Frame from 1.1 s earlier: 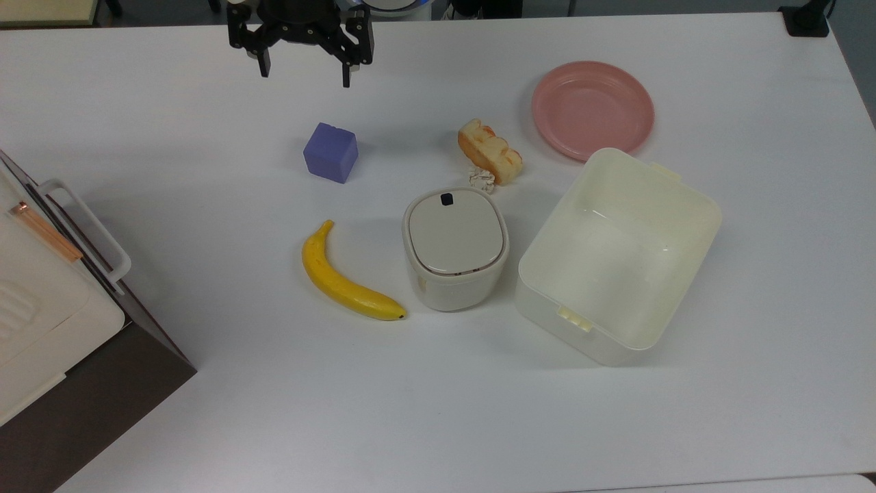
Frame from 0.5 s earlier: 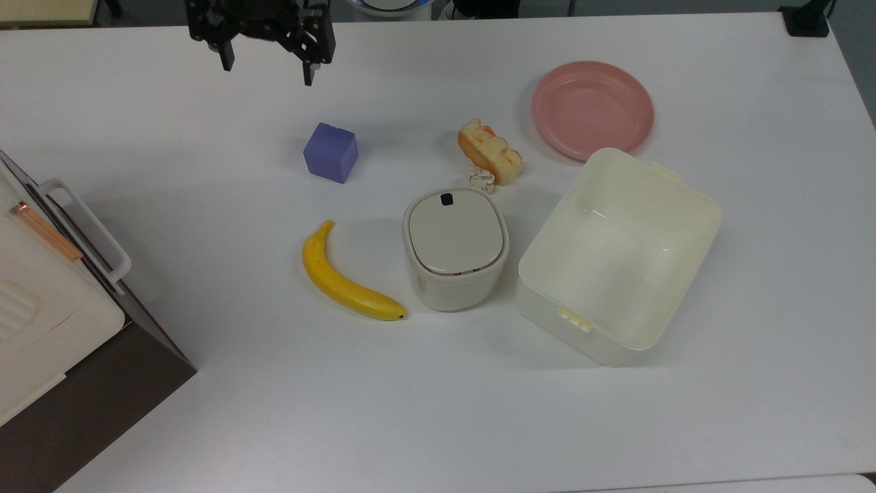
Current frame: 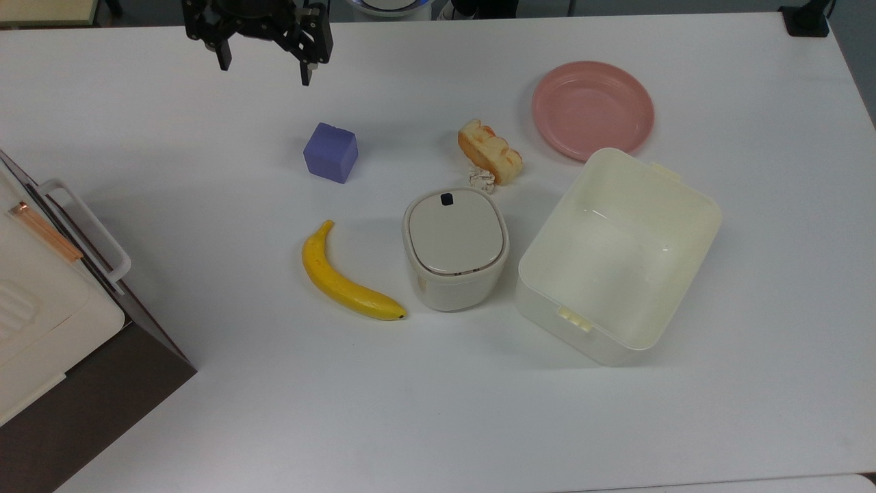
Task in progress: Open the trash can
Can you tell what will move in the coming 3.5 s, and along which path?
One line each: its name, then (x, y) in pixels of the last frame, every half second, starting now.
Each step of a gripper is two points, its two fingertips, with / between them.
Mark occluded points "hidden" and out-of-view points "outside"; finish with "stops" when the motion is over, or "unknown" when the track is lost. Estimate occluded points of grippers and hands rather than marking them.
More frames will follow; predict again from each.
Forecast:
gripper: (231, 69)/(304, 82) (231, 75)/(304, 87) (237, 86)/(309, 96) (354, 155)/(364, 155) (465, 197)/(466, 197) (474, 218)/(475, 218) (406, 160)/(431, 156) (301, 96)/(376, 94)

